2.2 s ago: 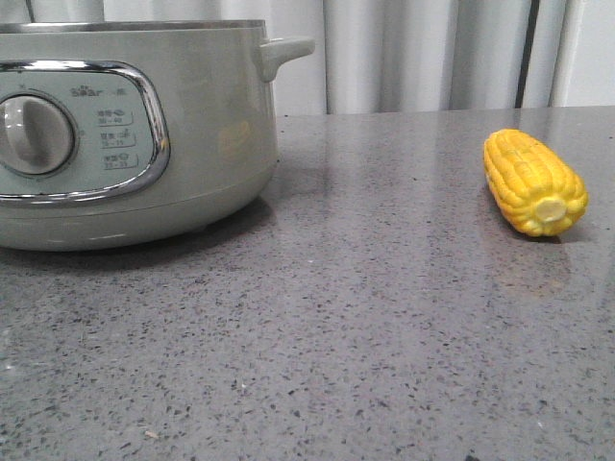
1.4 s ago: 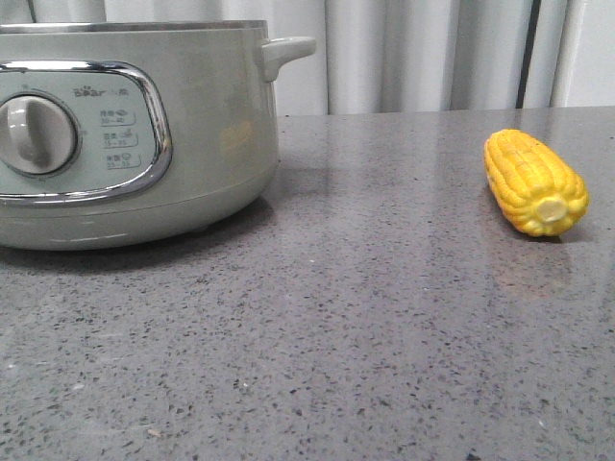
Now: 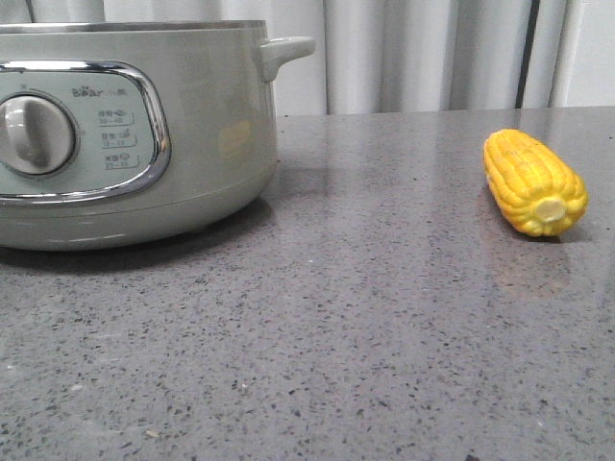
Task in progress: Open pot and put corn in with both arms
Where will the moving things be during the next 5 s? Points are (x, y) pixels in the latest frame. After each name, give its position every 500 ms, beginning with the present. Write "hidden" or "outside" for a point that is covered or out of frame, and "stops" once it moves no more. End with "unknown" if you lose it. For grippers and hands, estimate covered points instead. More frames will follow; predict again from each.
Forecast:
yellow corn cob: (532, 182) (532, 182) (532, 182) (521, 159) hidden hidden hidden hidden hidden hidden hidden

